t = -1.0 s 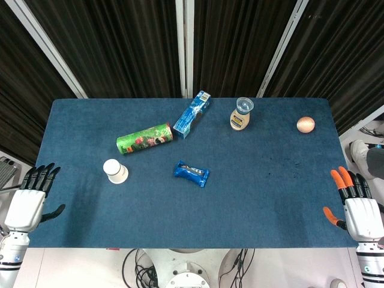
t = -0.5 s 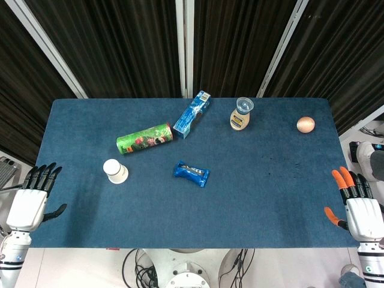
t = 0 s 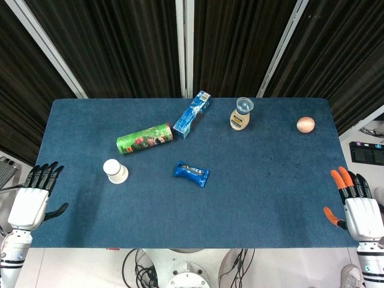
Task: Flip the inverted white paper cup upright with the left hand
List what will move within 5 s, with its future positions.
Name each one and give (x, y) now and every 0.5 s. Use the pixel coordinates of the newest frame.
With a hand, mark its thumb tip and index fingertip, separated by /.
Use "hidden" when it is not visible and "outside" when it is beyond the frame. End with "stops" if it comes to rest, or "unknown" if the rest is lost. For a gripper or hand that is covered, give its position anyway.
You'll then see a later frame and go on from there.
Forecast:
white paper cup: (116, 172) (116, 172) (116, 172) (116, 172) (119, 171) (126, 177) (124, 185) (127, 178) stops
left robot hand: (68, 204)/(64, 166) (103, 196)/(110, 160) (121, 188)/(136, 160) (117, 179)/(127, 162) (119, 178)/(127, 162) (127, 186)/(127, 167) (126, 192)/(124, 175) (124, 196)/(127, 170) (132, 196)/(143, 164) (130, 191)/(145, 167) (130, 190)/(141, 169)

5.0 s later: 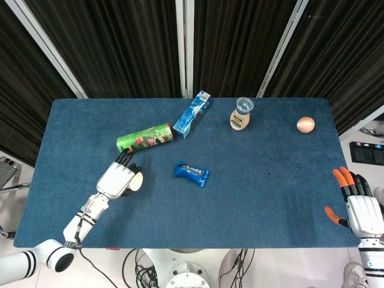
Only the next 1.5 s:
white paper cup: (129, 179) (130, 175) (113, 179) (114, 179)
left robot hand: (130, 190)/(141, 169) (133, 185)/(133, 162) (119, 189)/(115, 166) (118, 192)/(109, 155)

